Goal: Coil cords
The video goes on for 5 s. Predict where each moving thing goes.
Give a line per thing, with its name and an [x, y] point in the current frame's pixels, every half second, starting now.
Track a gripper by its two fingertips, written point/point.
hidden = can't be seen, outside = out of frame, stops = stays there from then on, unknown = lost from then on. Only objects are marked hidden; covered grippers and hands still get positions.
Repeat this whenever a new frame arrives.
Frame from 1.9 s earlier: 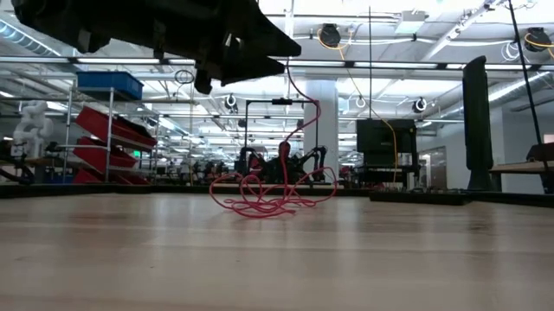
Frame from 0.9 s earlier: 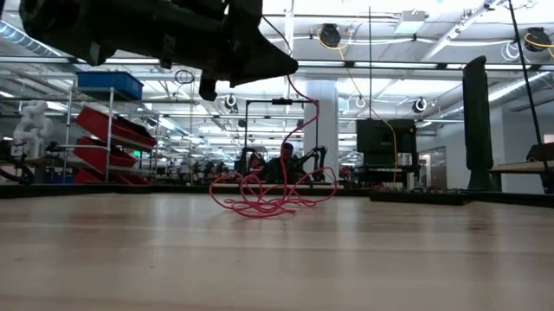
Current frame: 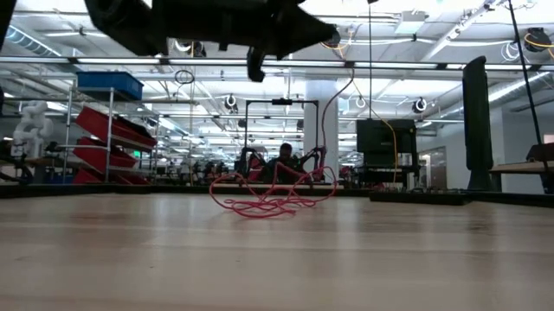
red cord: [285, 180] [285, 176] [280, 179] [276, 181] [268, 176] [263, 176] [265, 176] [266, 176] stops
black spool: hidden hidden hidden [304, 23] [304, 15] [306, 1] stops
robot's left gripper: [332, 32]/[332, 32] [343, 9]/[343, 9] outside outside outside [232, 16]/[232, 16] [230, 30]/[231, 30] [234, 18]/[236, 17] outside outside outside
robot's right gripper: outside outside [317, 12]/[317, 12] [318, 17]/[318, 17] [313, 5]/[313, 5] outside outside outside outside stops

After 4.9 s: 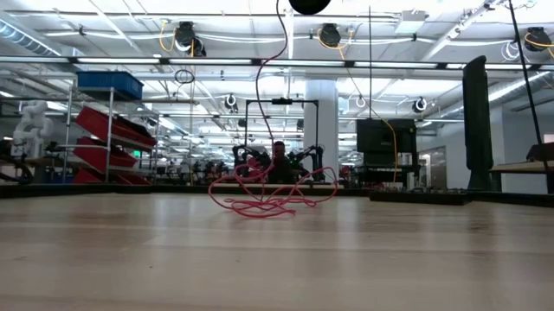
black spool: [309, 2] [309, 1] [309, 1] [309, 2] [303, 3] [289, 4] [280, 5] [276, 4] [275, 3] [278, 3] [287, 1]
robot's left gripper: outside outside outside outside outside outside outside outside outside outside [238, 5]/outside

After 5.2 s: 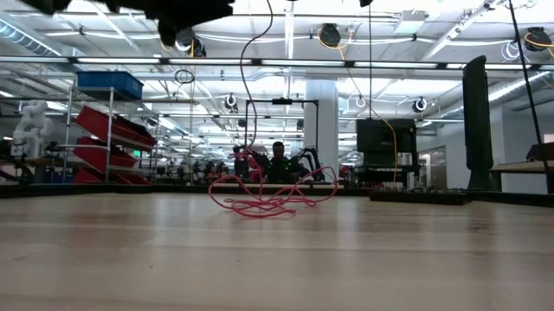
red cord: [265, 175] [265, 175] [265, 175] [265, 175] [264, 176] [263, 177] [265, 177] [272, 179] [275, 179] [277, 179] [271, 178]
black spool: [291, 0] hidden hidden [291, 0] hidden [288, 0] [286, 1] [278, 6] [286, 20] [294, 34] [294, 32]
robot's left gripper: [234, 12]/[236, 1] [240, 46]/[242, 38] [247, 56]/[250, 49] [248, 58]/[251, 51] [248, 65]/[252, 60] [247, 68]/[247, 67] [252, 66]/[252, 66] [301, 61]/[301, 61] [313, 42]/[313, 42] outside [241, 2]/[241, 2]
robot's right gripper: outside outside outside outside outside outside outside [293, 2]/[293, 2] [302, 24]/[302, 24] [312, 40]/[312, 40] [310, 39]/[310, 39]

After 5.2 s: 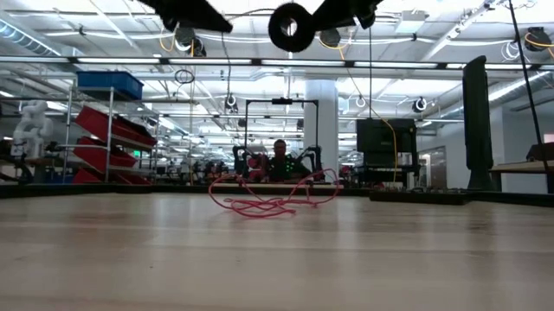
black spool: [292, 28] [280, 9] [282, 11] [283, 14] [283, 16] [283, 17] [284, 17] [285, 12] stops
robot's left gripper: [231, 30]/[231, 30] [238, 55]/[238, 55] [236, 57]/[238, 54] [236, 46]/[240, 41] [244, 83]/[252, 84] [243, 96]/[252, 98] [233, 103]/[239, 105] [218, 86]/[221, 81] [237, 97]/[241, 93] [245, 94]/[250, 90] [249, 91]/[253, 87]
robot's right gripper: [306, 31]/[306, 31] [295, 8]/[295, 8] [296, 10]/[296, 10] [297, 14]/[297, 14] [297, 16]/[297, 16] [298, 18]/[298, 18] [298, 18]/[298, 18] [300, 13]/[300, 13] stops

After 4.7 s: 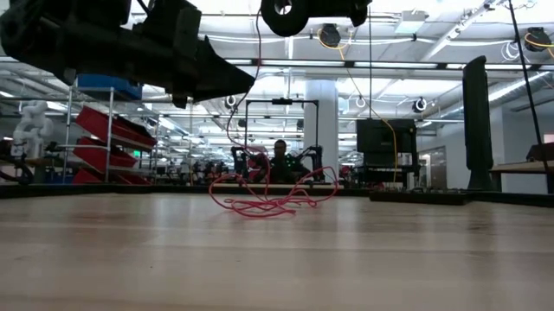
red cord: [267, 178] [267, 178] [267, 178] [267, 178] [277, 181] [284, 180] [285, 178] [280, 175] [279, 177] [285, 177] [288, 176]
black spool: [285, 12] [285, 12] [283, 10] [279, 3] [273, 15] [284, 46] [285, 59] [284, 49] [288, 28] [293, 15] [299, 4]
robot's left gripper: [250, 88]/[254, 83] [248, 96]/[253, 92] [246, 101]/[248, 100] [255, 98]/[255, 97] [302, 77]/[302, 77] [316, 32]/[316, 32] [275, 16]/[275, 16] [257, 23]/[257, 23] [252, 37]/[252, 36] [240, 50]/[242, 47] [241, 100]/[245, 96]
robot's right gripper: [299, 12]/[299, 12] [299, 13]/[299, 13] [298, 11]/[298, 11] outside [285, 15]/[285, 15] [294, 46]/[294, 46] [298, 58]/[298, 58] [296, 55]/[296, 55] [302, 25]/[302, 25] [303, 10]/[303, 10] outside

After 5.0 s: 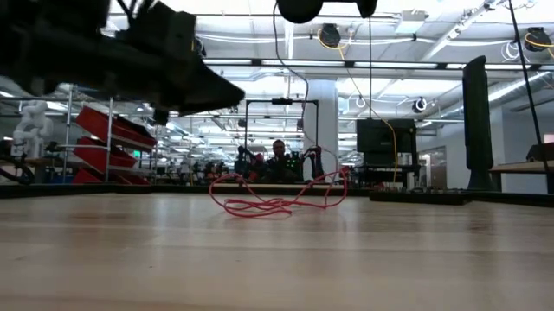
red cord: [288, 176] [289, 176] [289, 176] [289, 176] [289, 176] [289, 176] [289, 176] [287, 177] [285, 174] [283, 170] [280, 166]
black spool: [299, 4] [300, 3] [300, 3] [300, 2] [299, 1] [299, 1] [299, 1] [295, 4] [297, 9] [300, 14] [304, 19]
robot's left gripper: [241, 100]/[245, 96] [291, 103]/[296, 101] [298, 105]/[303, 102] [294, 106]/[307, 102] [303, 97]/[314, 92] [309, 95]/[322, 91] [305, 95]/[317, 93] [305, 99]/[305, 99] [329, 66]/[329, 66] [357, 19]/[357, 19] [331, 2]/[331, 2]
robot's right gripper: outside outside outside outside outside outside outside outside [312, 7]/[312, 7] [315, 13]/[315, 13] [317, 17]/[317, 17]

